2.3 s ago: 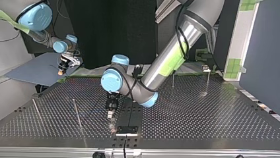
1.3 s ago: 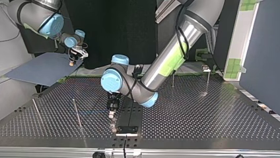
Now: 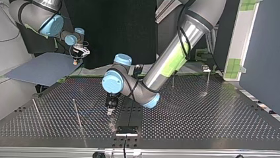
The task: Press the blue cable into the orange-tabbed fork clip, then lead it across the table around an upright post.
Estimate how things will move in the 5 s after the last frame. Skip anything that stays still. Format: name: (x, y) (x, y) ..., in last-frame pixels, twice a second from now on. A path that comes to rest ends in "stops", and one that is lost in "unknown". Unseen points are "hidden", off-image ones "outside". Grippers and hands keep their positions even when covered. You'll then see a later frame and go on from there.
robot's left gripper: (110, 110) (105, 112) (97, 98) (84, 87) (85, 94) (92, 95) (95, 94) (102, 95) stops

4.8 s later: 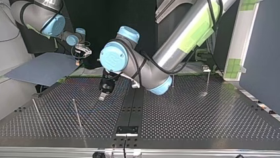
robot's left gripper: (103, 95) (104, 97) (112, 101) (119, 99) (123, 89) (127, 82) (133, 75) (143, 69) (148, 61) (151, 54) (155, 47)
robot's right gripper: (79, 63) (80, 63) (80, 63) (80, 63) (80, 63) (81, 64) (81, 64) (79, 64) (77, 66) (77, 66) (75, 69)

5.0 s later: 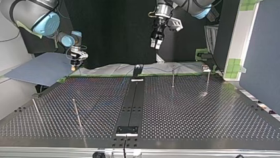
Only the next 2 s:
robot's left gripper: (155, 47) (159, 37) stops

